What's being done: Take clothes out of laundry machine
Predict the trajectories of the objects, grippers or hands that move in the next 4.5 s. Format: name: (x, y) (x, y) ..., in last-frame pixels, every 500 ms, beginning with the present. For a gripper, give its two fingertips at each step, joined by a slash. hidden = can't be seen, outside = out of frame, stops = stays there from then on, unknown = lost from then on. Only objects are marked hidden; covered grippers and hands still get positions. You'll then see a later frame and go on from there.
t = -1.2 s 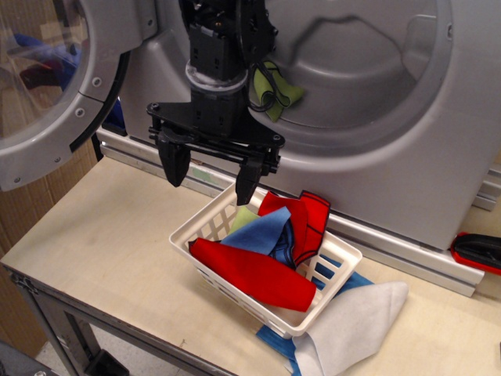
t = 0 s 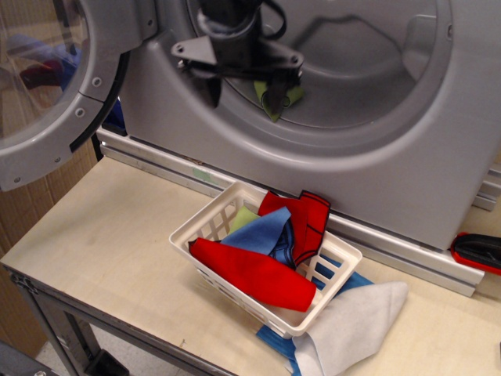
green cloth with black trim: (275, 90) (275, 90) (275, 90) (275, 95) (276, 103) (267, 109) (243, 172) (264, 228) (273, 258) (265, 251)
black robot gripper: (214, 107)/(275, 117) (231, 88)/(291, 92) (242, 90)/(299, 92) (253, 99)/(292, 101) (260, 106)/(272, 108) (252, 106)/(266, 111) (224, 166)/(240, 172) (247, 221)/(264, 227) (253, 253)/(285, 262) (237, 251)/(299, 266)

